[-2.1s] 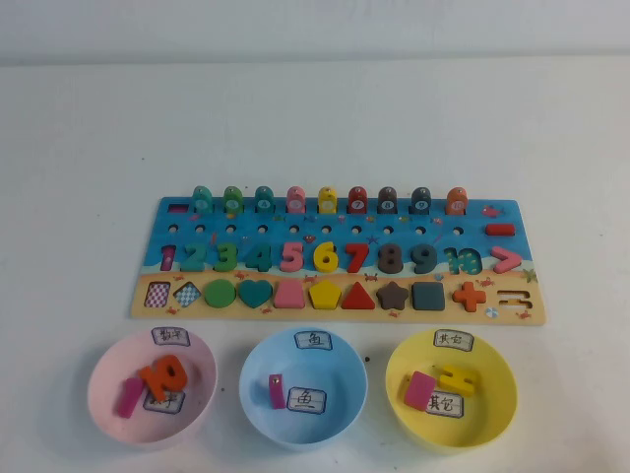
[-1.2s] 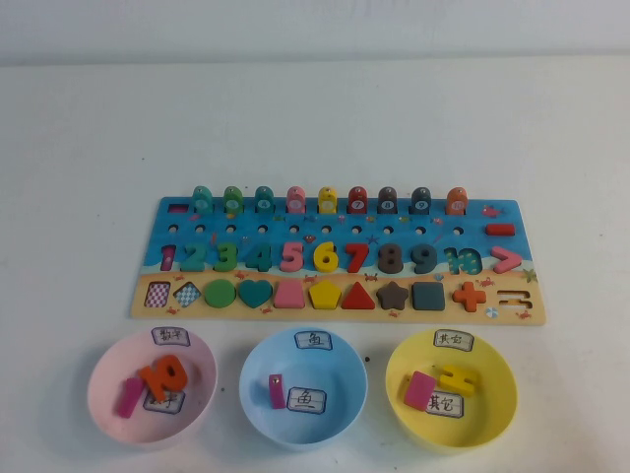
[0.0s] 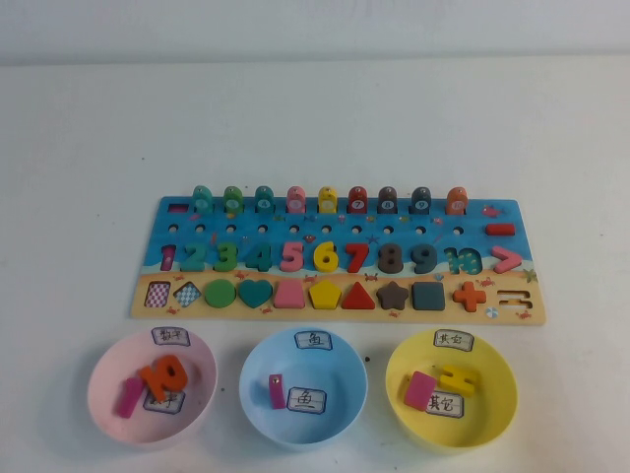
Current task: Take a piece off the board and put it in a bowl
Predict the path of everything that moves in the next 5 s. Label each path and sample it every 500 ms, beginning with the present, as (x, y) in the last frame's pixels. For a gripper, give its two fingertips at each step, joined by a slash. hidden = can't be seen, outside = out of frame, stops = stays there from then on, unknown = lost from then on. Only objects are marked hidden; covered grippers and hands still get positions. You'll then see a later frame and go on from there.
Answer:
robot's right gripper: outside outside (596, 341)/(596, 341) (507, 295)/(507, 295) (494, 286)/(526, 283) (489, 255)/(526, 253) (495, 259)/(530, 257) (491, 260)/(526, 258) (495, 259)/(520, 258) (494, 246)/(518, 245) (502, 222)/(528, 221)

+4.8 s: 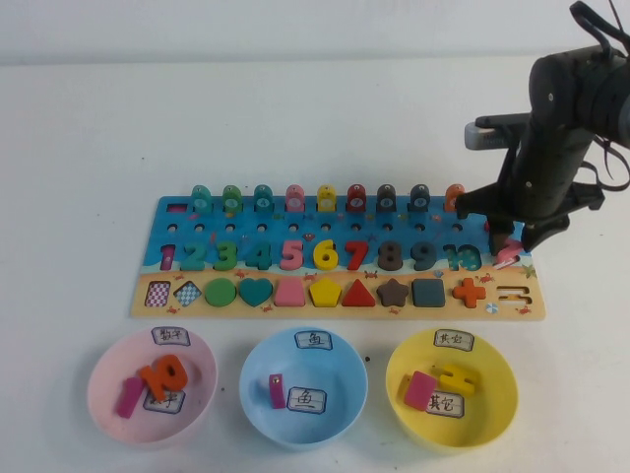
pink greater-than sign piece: (509, 247) (495, 291) (482, 334) (478, 404) (470, 425) stops
robot's right gripper: (497, 245)/(522, 244) (503, 234)/(531, 231) (480, 321)/(509, 315) (462, 399)/(491, 390) (459, 414)/(487, 405) (452, 424)/(479, 414) (449, 422)/(484, 410) (453, 396)/(475, 389) (522, 397)/(523, 397) outside outside

